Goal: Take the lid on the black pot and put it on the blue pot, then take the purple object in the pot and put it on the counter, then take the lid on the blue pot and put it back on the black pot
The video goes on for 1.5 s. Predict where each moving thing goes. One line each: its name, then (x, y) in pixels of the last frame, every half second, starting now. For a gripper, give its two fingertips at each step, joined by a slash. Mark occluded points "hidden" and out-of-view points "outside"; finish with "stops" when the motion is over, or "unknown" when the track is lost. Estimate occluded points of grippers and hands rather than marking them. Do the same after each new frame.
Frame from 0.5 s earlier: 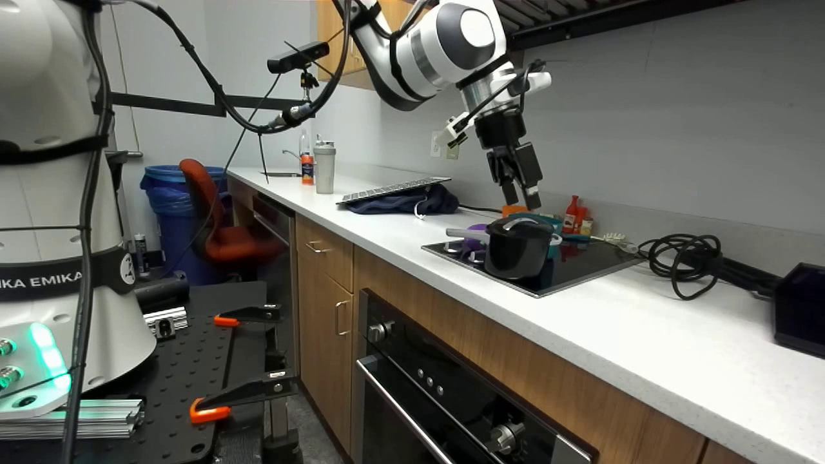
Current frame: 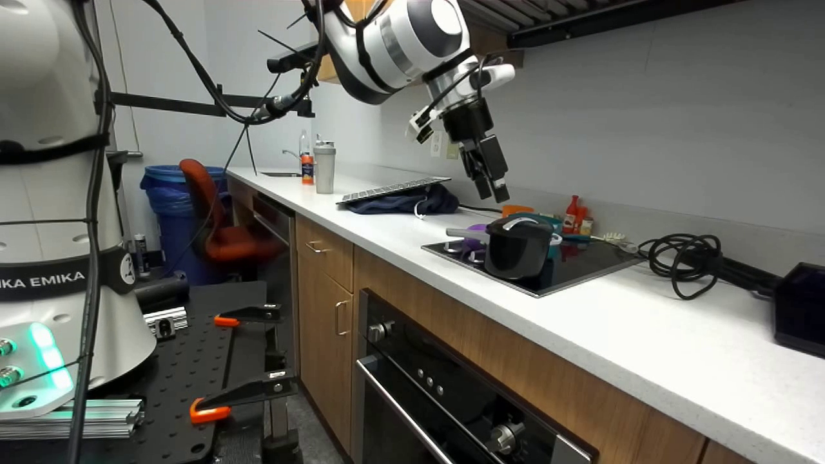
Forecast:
gripper: (504, 201)/(488, 198) (467, 195)/(458, 192) (454, 188)/(450, 187) (451, 182)/(449, 182)

